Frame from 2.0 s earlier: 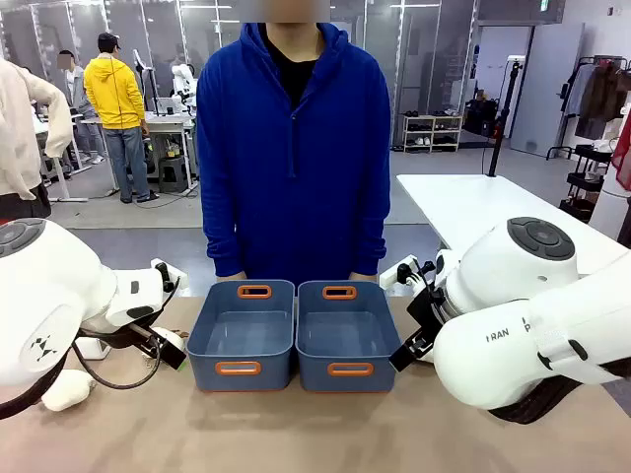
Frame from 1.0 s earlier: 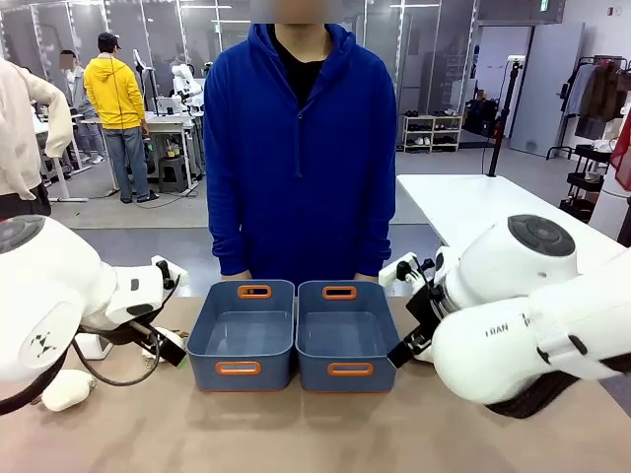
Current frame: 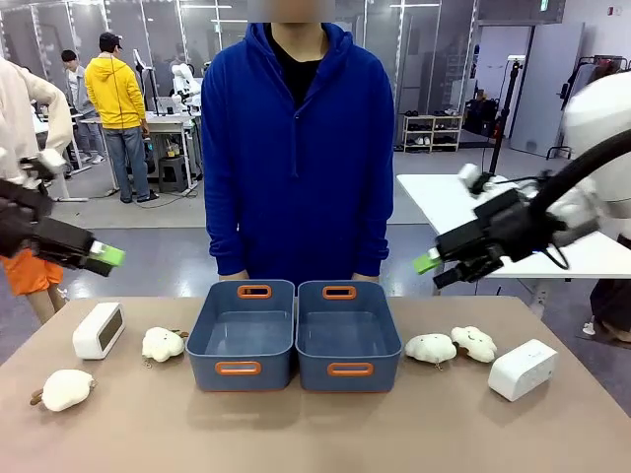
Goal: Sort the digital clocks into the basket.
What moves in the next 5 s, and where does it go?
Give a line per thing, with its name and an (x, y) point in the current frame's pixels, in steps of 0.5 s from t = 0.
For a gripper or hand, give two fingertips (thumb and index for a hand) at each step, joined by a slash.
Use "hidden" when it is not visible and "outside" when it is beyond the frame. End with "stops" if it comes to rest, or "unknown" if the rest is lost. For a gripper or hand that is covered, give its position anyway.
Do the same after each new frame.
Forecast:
white cloud plush keychain: (164, 344) (164, 344) (164, 344) (170, 339) (180, 331) (220, 268) (257, 338) (257, 336) stops
hand on the left: (246, 292)/(238, 302) (246, 292)/(238, 302) (216, 284)/(210, 296) (198, 295)/(190, 309) (194, 317)/(179, 336) (232, 258)/(209, 270) (264, 325)/(254, 333) outside outside outside outside
hand on the right: (354, 293)/(361, 303) (355, 293)/(362, 303) (355, 291)/(362, 301) (359, 289)/(366, 298) (366, 287)/(374, 296) (385, 291)/(392, 297) (383, 287)/(387, 294) (376, 284)/(383, 291) (370, 281)/(378, 288) stops
robot's left gripper: (115, 260)/(108, 270) outside/(3, 280) outside outside stops
robot's right gripper: (439, 285)/(422, 266) (520, 303)/(517, 268) (592, 300)/(592, 261) (597, 299)/(599, 259) (596, 299)/(598, 259) (596, 299)/(598, 259) (596, 299)/(598, 259) (585, 296)/(556, 265) (560, 308)/(515, 283) (553, 301)/(508, 291) (533, 298)/(509, 317)

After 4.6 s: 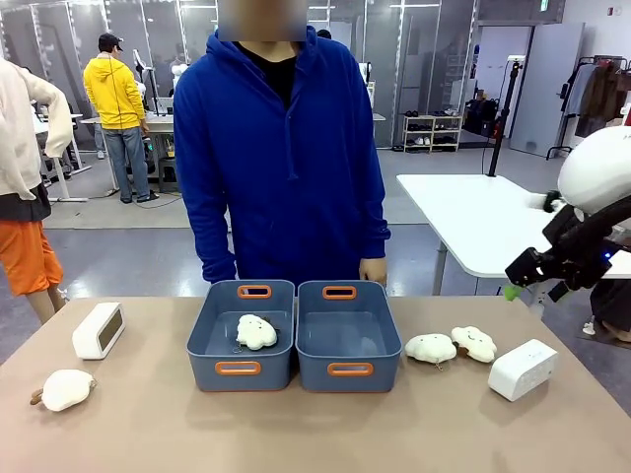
white cloud plush keychain: (431, 348) (431, 348) (431, 348) (428, 345) (422, 339) (355, 287) (297, 259) (277, 282) (256, 306) (247, 313) (247, 313)
hand on the left: outside outside (271, 295)/(263, 305) (276, 290)/(268, 300) (281, 282)/(274, 292) (269, 283)/(262, 293) (257, 285)/(249, 295) (252, 285)/(245, 295) (247, 285)/(240, 295) (255, 288)/(247, 298) outside
hand on the right: (362, 281)/(372, 289) (369, 282)/(377, 291) (375, 283)/(382, 293) (395, 293)/(402, 303) (408, 317)/(414, 334) (353, 269)/(357, 286) (302, 240)/(304, 255) (283, 263)/(281, 276) (264, 286)/(259, 297) (301, 258)/(292, 264) (403, 281)/(404, 289)
robot's right gripper: (550, 299)/(508, 296) (534, 298)/(510, 316) (515, 314)/(520, 344) (508, 327)/(544, 363) (604, 285)/outside outside (614, 289)/outside (520, 324)/(563, 364) (503, 337)/(543, 371) (515, 376)/(532, 390) (522, 386)/(526, 389)

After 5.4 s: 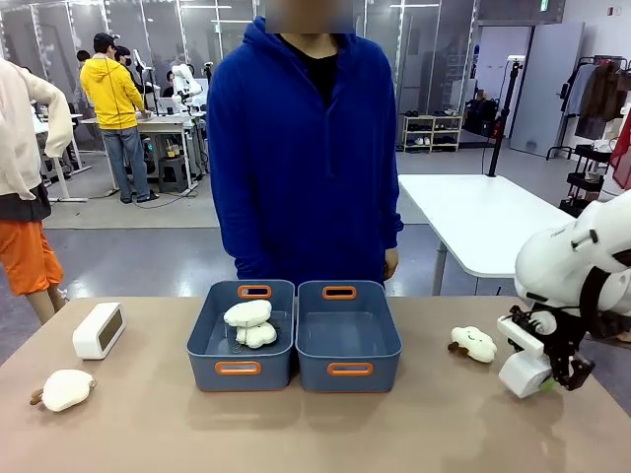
white digital clock: (530, 368) (516, 305) (411, 297) (359, 316) (352, 335) (346, 351) stops
white cloud plush keychain: (65, 390) (65, 390) (65, 390) (65, 390) (65, 390) (65, 391) (64, 392) (64, 392) (96, 373) (160, 342) (201, 328)
hand on the left: outside outside outside (286, 283)/(278, 293) (223, 279)/(218, 287) (167, 286)/(161, 294) (133, 334)/(117, 353) (107, 364)/(86, 385) (120, 351)/(107, 362) (169, 324)/(164, 334) (210, 307)/(205, 322)
hand on the right: (385, 272)/(385, 280) (385, 268)/(387, 275) outside (401, 293)/(407, 301) (392, 297)/(398, 304) (385, 300)/(391, 307) outside outside outside (341, 287)/(347, 296) (352, 286)/(359, 296)
robot's right gripper: (519, 370)/(542, 390) (505, 311)/(525, 332) (392, 300)/(402, 320) (351, 316)/(356, 335) (341, 329)/(346, 354) (341, 322)/(346, 351) (341, 323)/(346, 352) (341, 324)/(346, 352) (353, 300)/(358, 327) (426, 271)/(424, 283) (531, 300)/(531, 288)

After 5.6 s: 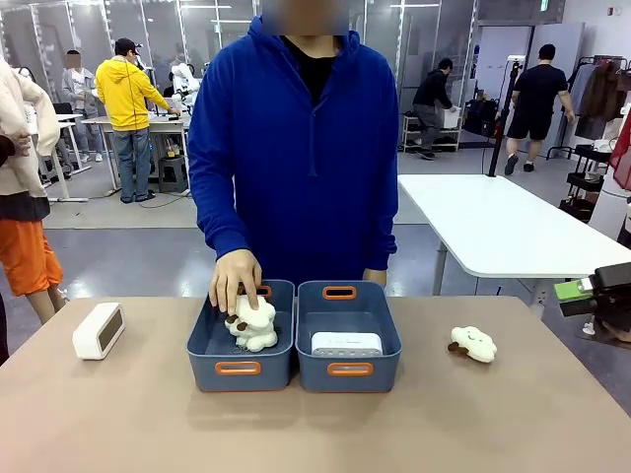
white digital clock: (99, 331) (99, 331) (99, 331) (99, 331) (99, 331) (99, 331) (99, 331) (109, 305) (120, 278) (126, 262) hidden
white cloud plush keychain: (248, 322) (247, 318) (234, 316) stops
white cloud plush keychain: (251, 312) (246, 301) (235, 302) stops
white cloud plush keychain: (473, 344) (473, 344) (473, 344) (473, 344) (473, 344) (473, 344) (473, 344) (396, 331) (318, 319) (271, 312) (270, 312)
hand on the left: (258, 287)/(255, 307) (255, 261)/(252, 286) (247, 263)/(240, 265) outside outside outside outside outside outside (249, 287)/(242, 297) outside
hand on the right: (365, 286)/(372, 296) (365, 286)/(372, 296) (374, 288)/(381, 298) (370, 283)/(378, 292) (367, 278)/(375, 286) (377, 280)/(388, 287) (437, 294)/(457, 300) (375, 293)/(380, 295) (313, 293)/(304, 290) (310, 279)/(298, 276) (394, 245)/(398, 248)
robot's left gripper: outside outside outside (67, 299)/(27, 307) (89, 298)/(49, 303) (112, 315)/(72, 317) (104, 335)/(92, 335) (108, 335)/(92, 335) (135, 290)/(116, 293) (80, 239)/(67, 251) outside

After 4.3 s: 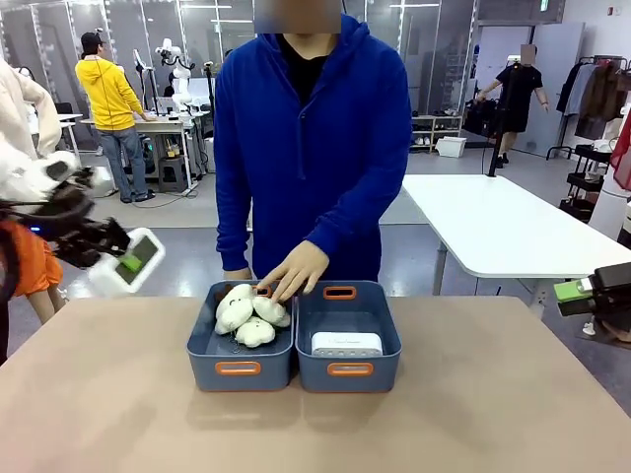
white digital clock: (126, 262) hidden hidden (144, 248) (266, 267) (312, 286) (340, 301) (341, 313) (342, 324) stops
hand on the left: (249, 287)/(242, 297) outside outside outside outside outside (268, 279)/(260, 289) (259, 281)/(251, 291) (249, 283)/(242, 293) (255, 283)/(248, 293) (261, 283)/(254, 293)
hand on the right: (276, 293)/(257, 288) (361, 259)/(358, 260) outside outside (388, 276)/(387, 282) (381, 282)/(385, 289) (375, 285)/(381, 294) (369, 285)/(375, 294) (364, 284)/(370, 294) (369, 285)/(375, 294) (375, 287)/(381, 295)
robot's left gripper: (135, 267)/(118, 273) outside (4, 231)/(1, 243) (149, 262)/(148, 260) (286, 285)/(282, 273) (332, 294)/(329, 277) (337, 317)/(337, 299) (336, 332)/(336, 315) (337, 329)/(337, 305) (336, 321)/(334, 297) (339, 327)/(337, 304)

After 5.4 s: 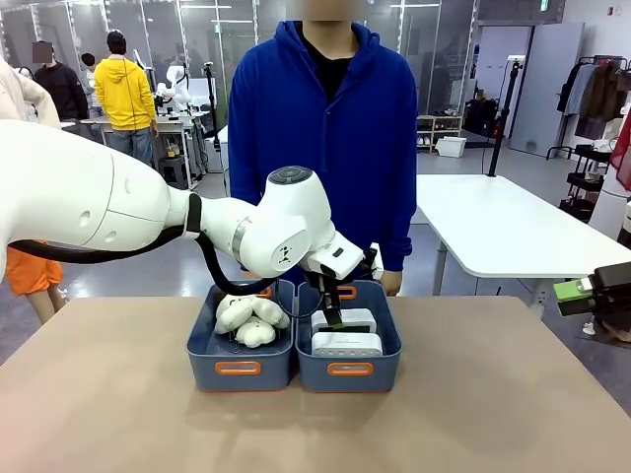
robot's left gripper: (339, 326)/(337, 302) (328, 299)/(321, 285) (315, 288)/(306, 280) (315, 288)/(306, 280) (313, 281)/(303, 277) (252, 239)/(245, 251) (111, 261)/(117, 286) outside outside outside outside

